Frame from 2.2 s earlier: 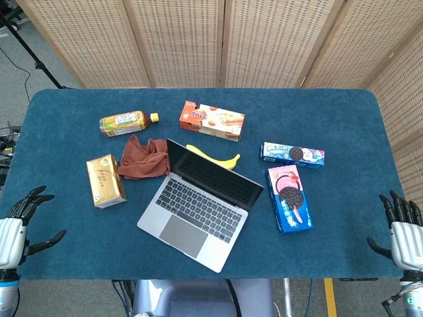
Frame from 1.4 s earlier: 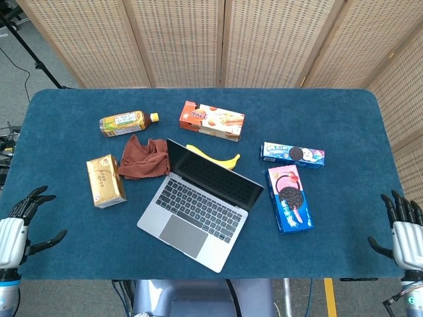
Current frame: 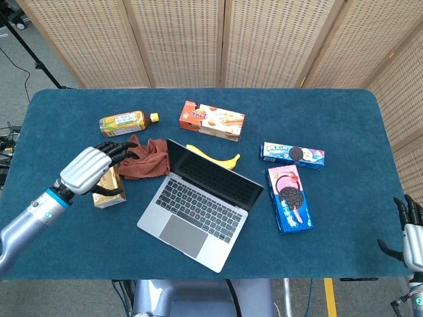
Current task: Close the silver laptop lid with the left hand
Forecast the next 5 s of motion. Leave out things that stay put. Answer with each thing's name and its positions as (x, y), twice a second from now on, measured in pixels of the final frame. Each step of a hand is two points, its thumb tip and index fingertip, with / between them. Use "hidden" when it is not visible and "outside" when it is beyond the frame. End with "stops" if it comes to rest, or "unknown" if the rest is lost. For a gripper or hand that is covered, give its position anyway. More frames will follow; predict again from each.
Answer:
silver laptop: (200, 204) (200, 204) (200, 204) (200, 204) (200, 204) (200, 205) (198, 208) (195, 215) (193, 220) stops
left robot hand: (123, 190)/(139, 157) (153, 172)/(172, 141) (184, 181)/(205, 151) (193, 182)/(216, 154) (195, 182)/(218, 156) (198, 186)/(216, 165) (199, 191)/(215, 172) (199, 204)/(214, 187) (195, 222)/(211, 203) (189, 240)/(206, 221) (183, 253)/(201, 234)
right robot hand: (378, 240)/(395, 197) (382, 245)/(398, 204) (381, 247)/(397, 205) (383, 248)/(399, 207) (383, 249)/(399, 208) (381, 250)/(396, 209) (379, 251)/(393, 210) (378, 252)/(391, 211) (376, 254)/(388, 213) (375, 256)/(387, 215) (376, 257)/(388, 216)

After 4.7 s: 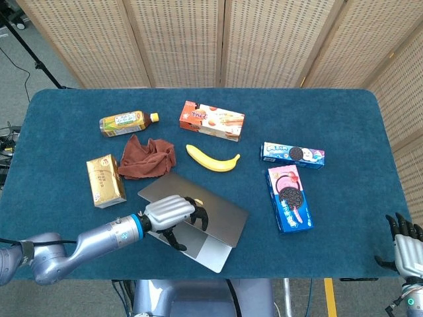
left robot hand: (186, 249)/(204, 230) (181, 257)/(198, 238) (175, 264)/(192, 246) (170, 268)/(186, 251) (169, 271)/(186, 256) (168, 276)/(185, 259) (167, 280)/(184, 263) (165, 283)/(181, 267) (168, 277)/(186, 260) (154, 236)/(171, 211) (102, 216)/(102, 186)
right robot hand: (375, 256)/(387, 215) (377, 257)/(389, 217) (378, 259)/(389, 220) (379, 262)/(389, 223) (376, 264)/(386, 226) (384, 247)/(399, 209) (386, 241)/(403, 204) (387, 241)/(403, 204) (385, 242)/(402, 205) (384, 240)/(401, 203) (382, 234)/(401, 196)

